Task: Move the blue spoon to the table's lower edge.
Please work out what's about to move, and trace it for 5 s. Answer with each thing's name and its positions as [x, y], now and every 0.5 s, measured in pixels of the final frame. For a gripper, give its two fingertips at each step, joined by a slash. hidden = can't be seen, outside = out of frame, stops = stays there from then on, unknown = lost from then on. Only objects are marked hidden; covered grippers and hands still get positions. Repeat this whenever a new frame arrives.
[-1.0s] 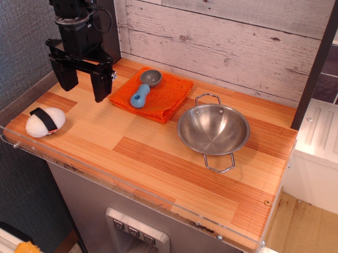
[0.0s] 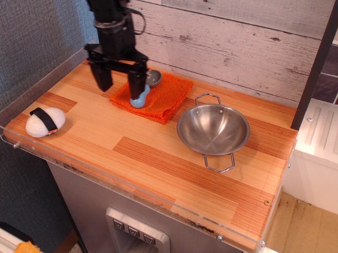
blue-handled gray spoon: [146, 88] [146, 88] [146, 88] [146, 88] [141, 89] [135, 90] [125, 100] [108, 125] [104, 134] [110, 139] [109, 139]
black robot gripper: [106, 89]/[136, 98] [111, 89]/[140, 97] [117, 90]/[144, 98] [123, 93]/[147, 100] [123, 96]/[142, 102] [121, 99]/[136, 104] [112, 111]/[126, 116] [94, 136]/[109, 143] [86, 140]/[104, 150] [87, 115]/[116, 130] [91, 103]/[121, 115]

